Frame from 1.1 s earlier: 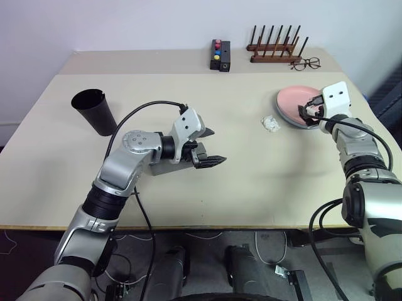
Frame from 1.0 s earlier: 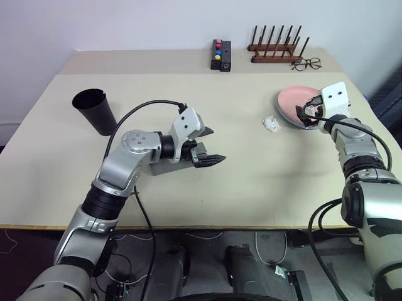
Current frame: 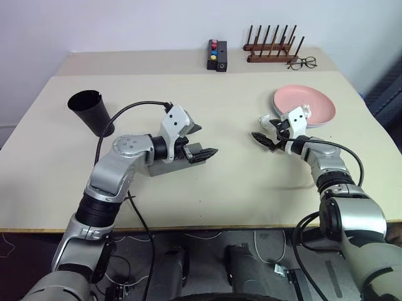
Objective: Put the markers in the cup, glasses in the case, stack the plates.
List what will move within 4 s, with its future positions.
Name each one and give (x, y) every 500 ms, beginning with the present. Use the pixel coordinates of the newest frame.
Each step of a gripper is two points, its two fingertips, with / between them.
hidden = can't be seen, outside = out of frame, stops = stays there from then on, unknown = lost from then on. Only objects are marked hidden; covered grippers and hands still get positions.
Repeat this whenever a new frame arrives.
crumpled white tissue: (267, 123) (266, 123) (267, 118) (281, 103) (298, 95) (295, 114) (300, 115) (303, 117) (305, 117)
left gripper: (219, 150)/(202, 127) (217, 146)/(199, 124) (216, 144)/(198, 122) (214, 141)/(195, 120) (211, 138)/(194, 117) (212, 140)/(196, 119) (190, 137)/(170, 120) (168, 149)/(147, 132) (145, 181)/(125, 161)
right gripper: (251, 133)/(269, 120) (257, 131)/(272, 123) (264, 124)/(271, 120) (280, 108)/(285, 104) (296, 101)/(303, 97) (293, 114)/(306, 105) (284, 137)/(296, 123) (288, 160)/(303, 142) (313, 181)/(334, 165)

